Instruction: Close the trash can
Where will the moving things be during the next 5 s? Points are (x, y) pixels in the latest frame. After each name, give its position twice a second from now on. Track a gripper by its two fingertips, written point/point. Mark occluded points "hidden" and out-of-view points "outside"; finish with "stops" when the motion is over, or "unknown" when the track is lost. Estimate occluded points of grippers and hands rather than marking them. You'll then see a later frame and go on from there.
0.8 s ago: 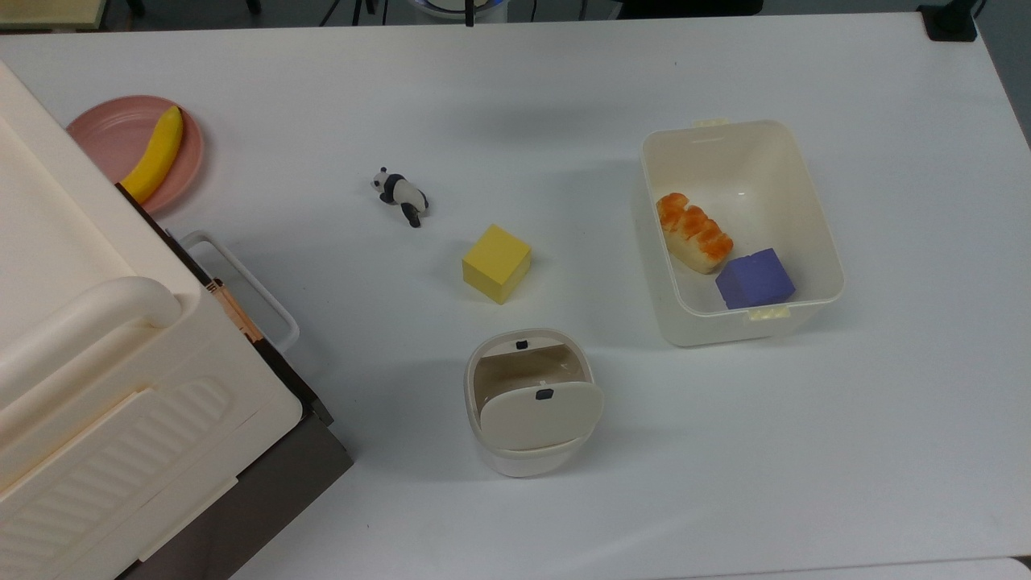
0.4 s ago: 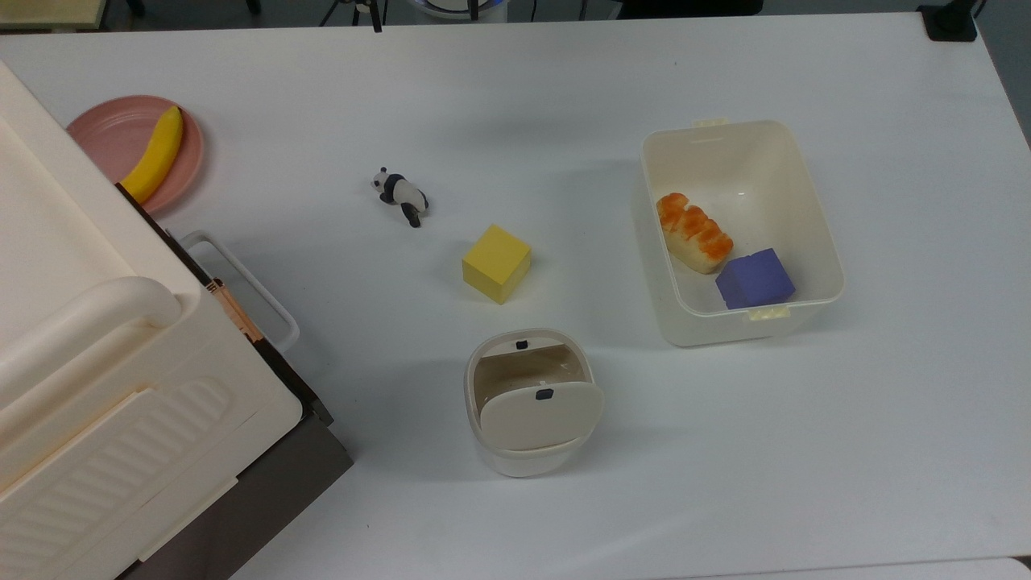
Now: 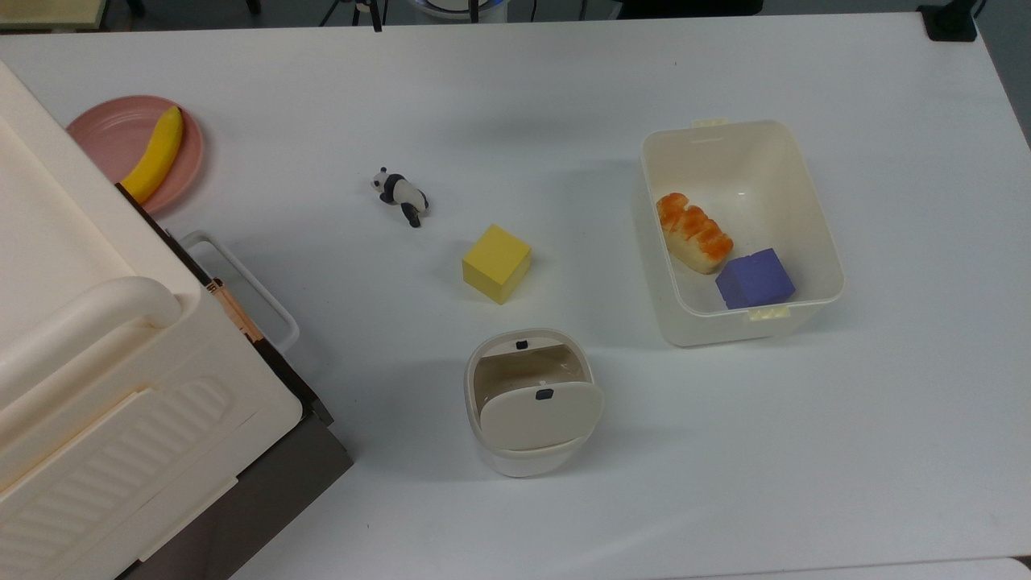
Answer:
gripper: (384, 26)/(472, 19) (382, 33)/(472, 33) (396, 47)/(458, 49) (441, 86)/(442, 86) (487, 187)/(488, 187) (530, 308)/(531, 308) (544, 380)/(545, 380) (542, 401)/(543, 401) (546, 408)/(547, 407) (543, 413)/(544, 413) (528, 408)/(528, 408)

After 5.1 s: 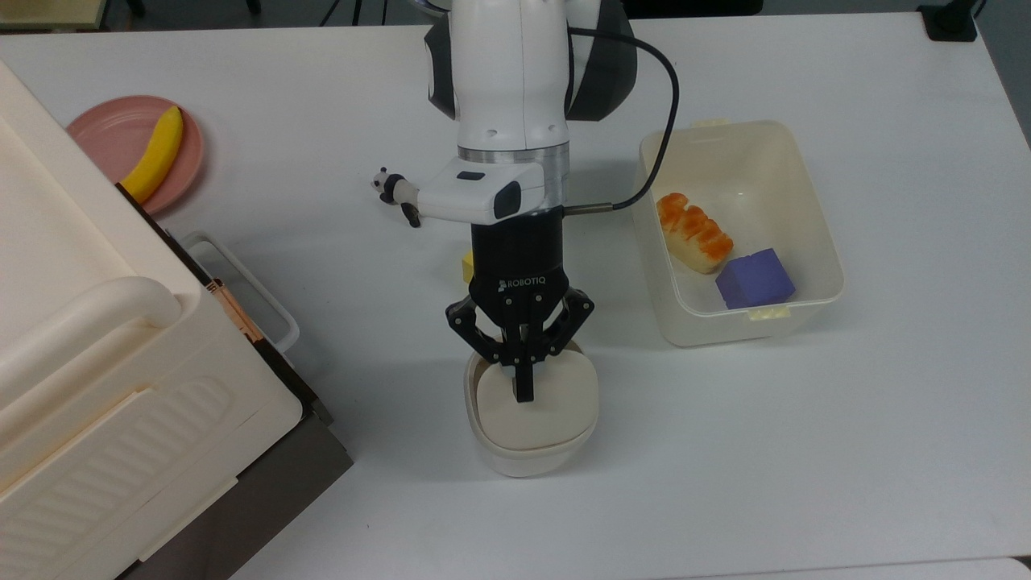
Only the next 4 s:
gripper: (523, 400)/(524, 400) (517, 377)/(518, 377) (520, 362)/(520, 362) (520, 362)/(521, 362) (512, 331)/(513, 331) (422, 123)/(471, 128) (391, 28)/(482, 41) (385, 20)/(475, 26) (386, 21)/(476, 27)

